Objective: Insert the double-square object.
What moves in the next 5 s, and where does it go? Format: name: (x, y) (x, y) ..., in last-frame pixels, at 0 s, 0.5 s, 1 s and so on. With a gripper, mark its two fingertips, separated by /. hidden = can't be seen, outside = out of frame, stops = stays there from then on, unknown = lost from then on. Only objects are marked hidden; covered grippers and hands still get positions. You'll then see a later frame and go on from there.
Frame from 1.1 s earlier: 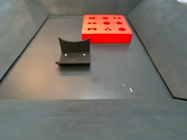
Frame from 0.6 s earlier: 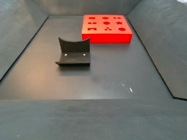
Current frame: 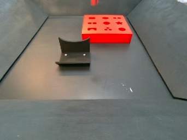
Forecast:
red double-square peg: (94, 1) (95, 2) (96, 3) (93, 4) (88, 6) (89, 8) (91, 11) (92, 12) (93, 12) (92, 16) (92, 21)
robot gripper: outside outside outside outside (87, 2)/(87, 1) (89, 5)/(89, 3) (91, 8)/(91, 6) (92, 8)/(92, 7) (93, 9)/(93, 7) (92, 13)/(92, 12) (92, 19)/(92, 17)

